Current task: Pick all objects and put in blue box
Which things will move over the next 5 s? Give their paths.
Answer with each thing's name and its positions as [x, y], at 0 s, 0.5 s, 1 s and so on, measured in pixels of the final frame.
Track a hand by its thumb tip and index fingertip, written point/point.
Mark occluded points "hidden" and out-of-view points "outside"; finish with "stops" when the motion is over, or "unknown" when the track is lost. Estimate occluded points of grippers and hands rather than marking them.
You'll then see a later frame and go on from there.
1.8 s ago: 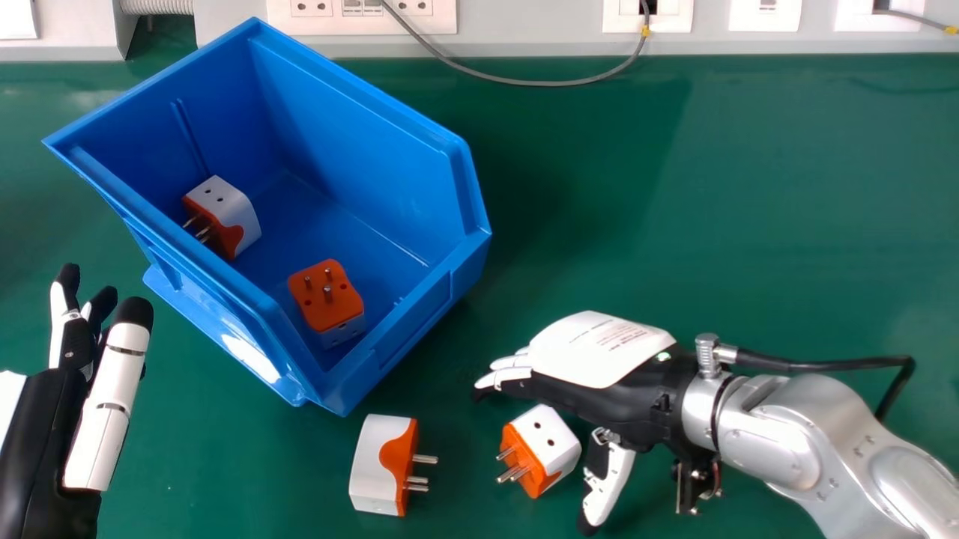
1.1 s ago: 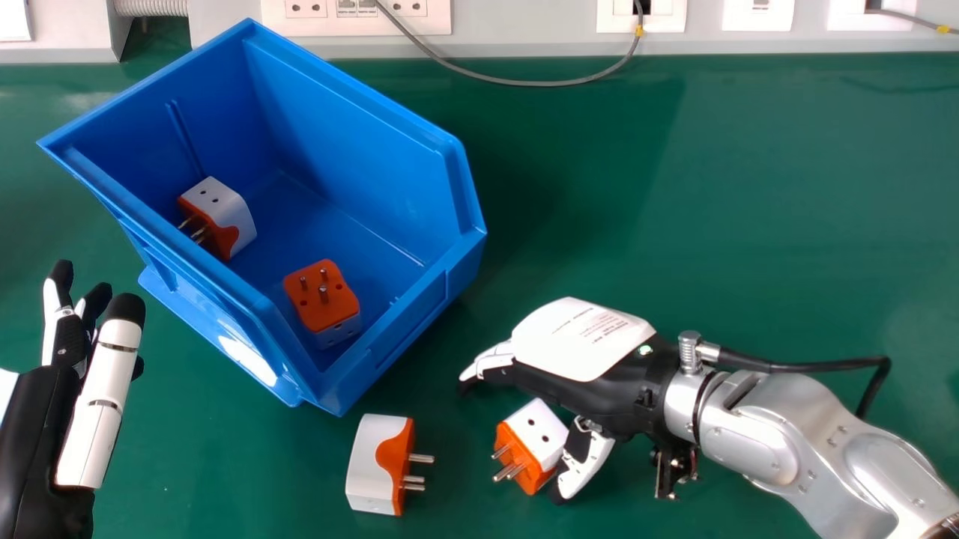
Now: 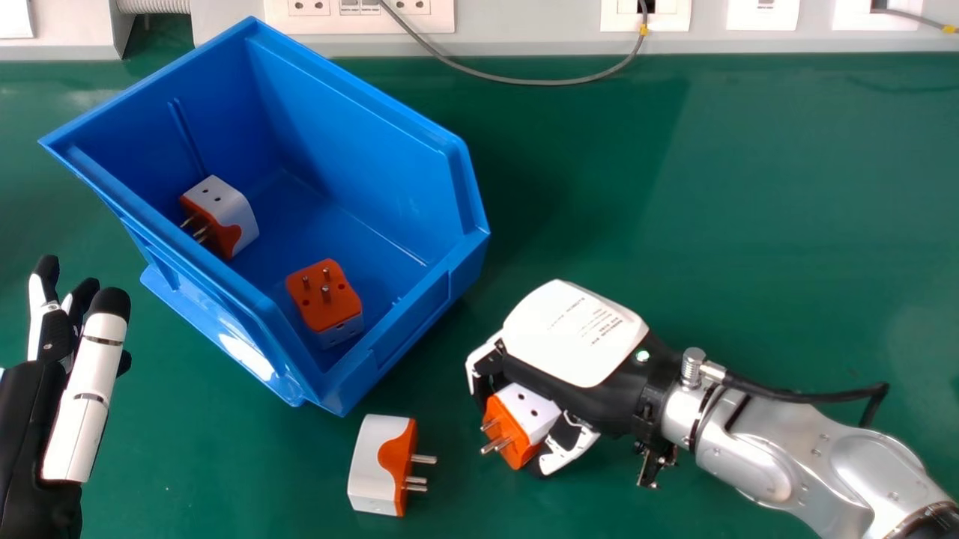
white and orange plug adapter: [520, 424] [512, 407] [498, 382] [448, 335] [360, 272] [273, 208] [270, 209] [274, 220] [279, 234] stops
right robot hand: [535, 469]/[481, 401] [527, 456]/[473, 384] [512, 436]/[454, 361] [461, 394]/[400, 313] [372, 330]/[313, 245] [283, 266]/[226, 177] [287, 261]/[232, 175] [292, 270]/[226, 175] [297, 283]/[217, 174] [298, 275]/[211, 120] [300, 268]/[205, 66]

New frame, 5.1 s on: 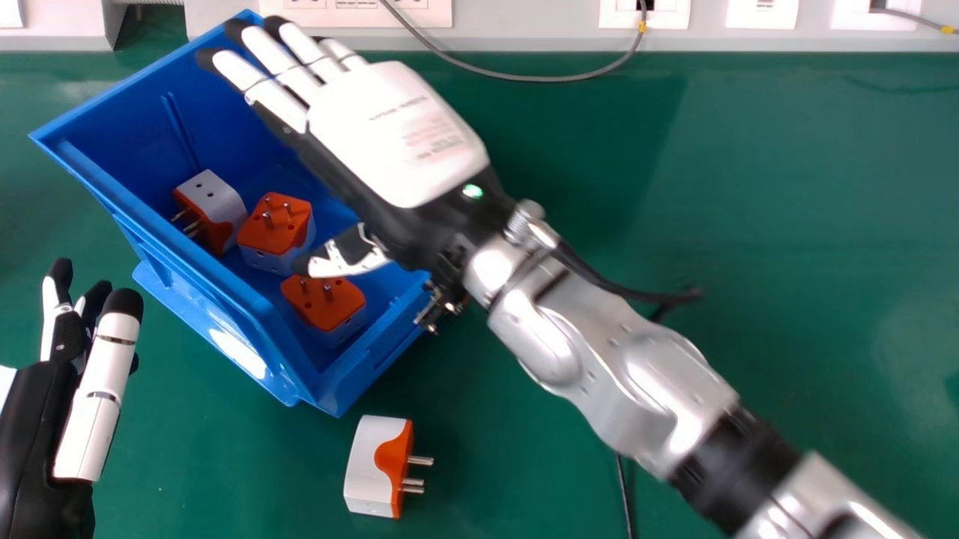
left robot hand: [127, 298]/[63, 265] [124, 322]/[60, 287] [140, 350]/[68, 303] [146, 370]/[69, 320] [144, 383]/[61, 334] [144, 383]/[60, 332] [142, 379]/[60, 328] [137, 377]/[58, 326] [133, 373]/[55, 322] stops
right robot hand: [300, 266]/[204, 58] [406, 347]/[374, 102] [446, 460]/[436, 240] [432, 531]/[406, 335] [435, 538]/[369, 421] [435, 538]/[370, 434] [418, 538]/[383, 404] [406, 538]/[396, 391] [416, 538]/[400, 391] [410, 538]/[400, 383] [403, 538]/[392, 377]

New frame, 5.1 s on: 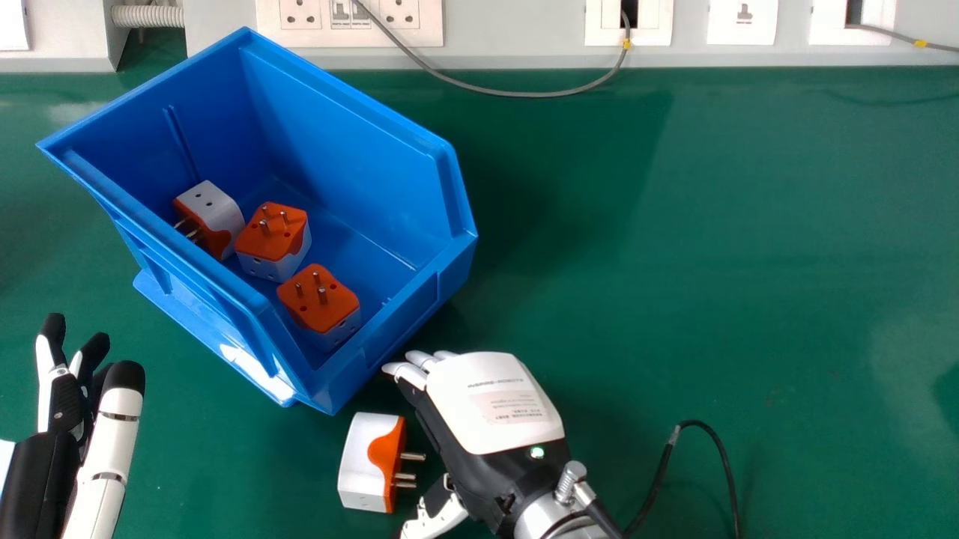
white and orange plug adapter: [375, 466] [375, 466] [375, 466] [375, 466] [375, 466] [366, 466] [357, 467] [352, 469] stops
left robot hand: [127, 368]/[55, 320] [132, 369]/[58, 322] [138, 362]/[60, 319] [141, 354]/[63, 312] [144, 350]/[67, 308] [142, 348]/[66, 306] [141, 346]/[65, 304] [137, 346]/[63, 305] [132, 345]/[58, 305] [133, 341]/[59, 302] [141, 335]/[67, 296]
right robot hand: [402, 537]/[390, 376] [399, 537]/[377, 398] [398, 538]/[366, 409] [399, 536]/[366, 411] [396, 527]/[366, 413] [382, 524]/[366, 412] [368, 520]/[367, 411] [350, 523]/[367, 412] [341, 529]/[367, 413] [347, 536]/[364, 414] [357, 537]/[363, 421]

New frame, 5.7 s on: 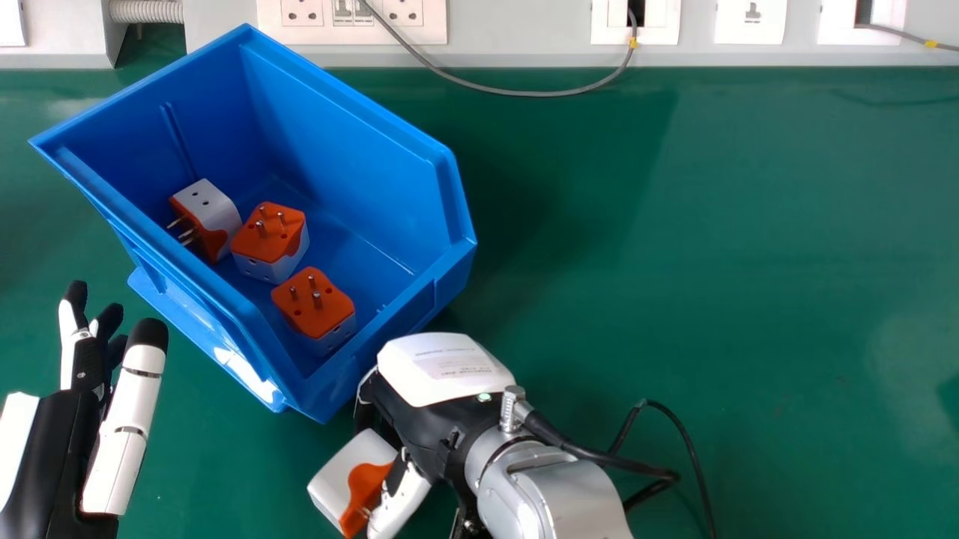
white and orange plug adapter: [357, 482] [357, 503] [361, 503] [405, 461] [443, 407] [437, 308] [355, 217] [276, 175] [298, 168] [307, 160] [323, 195]
left robot hand: [151, 326]/[78, 287] [153, 325]/[78, 284] [153, 325]/[78, 284] [148, 326]/[73, 285] [144, 326]/[69, 286] [146, 328]/[70, 288] [150, 335]/[75, 296] [157, 341]/[81, 299] [162, 349]/[85, 307] [163, 349]/[85, 307] [170, 339]/[91, 296]
right robot hand: [370, 538]/[361, 430] [379, 538]/[360, 452] [385, 538]/[364, 454] [420, 514]/[411, 413] [450, 476]/[450, 361] [445, 381]/[441, 262] [364, 288]/[359, 168] [291, 243]/[282, 127] [318, 228]/[301, 123] [327, 220]/[314, 115] [290, 208]/[291, 80]

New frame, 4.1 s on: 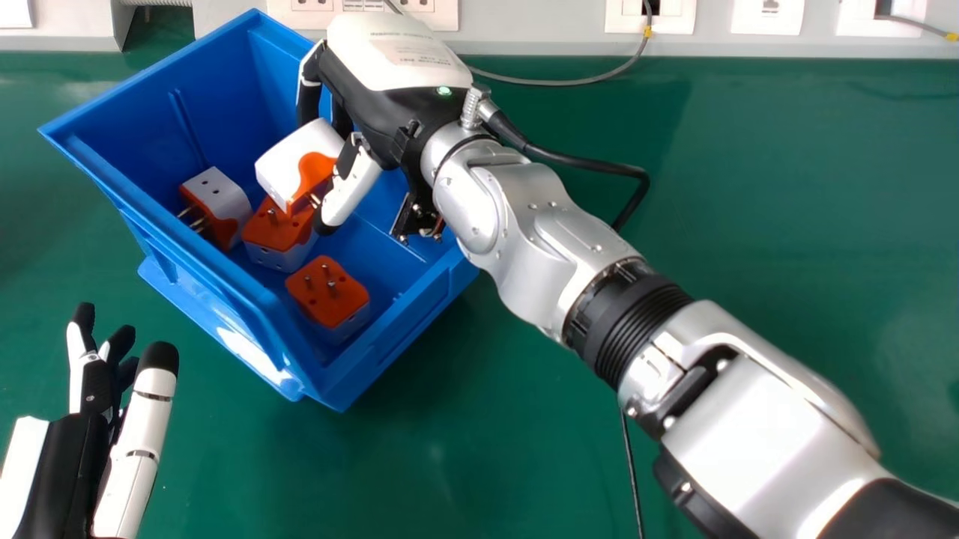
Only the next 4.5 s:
white and orange plug adapter: [303, 166] [309, 159] [327, 205] [342, 236] [355, 246] [363, 252] stops
left robot hand: [162, 350]/[85, 308] [163, 349]/[85, 307] [172, 337]/[93, 294] [176, 330]/[97, 287] [174, 330]/[96, 289] [166, 334]/[90, 293] [145, 351]/[69, 310] [124, 366]/[46, 323] [124, 354]/[46, 308] [124, 346]/[43, 298]
right robot hand: [324, 225]/[306, 121] [328, 219]/[316, 114] [280, 206]/[285, 72] [256, 200]/[280, 37] [267, 206]/[313, 14] [364, 191]/[421, 0] [562, 164]/[584, 51] [690, 186]/[663, 144] [714, 222]/[693, 176] [731, 225]/[718, 174]

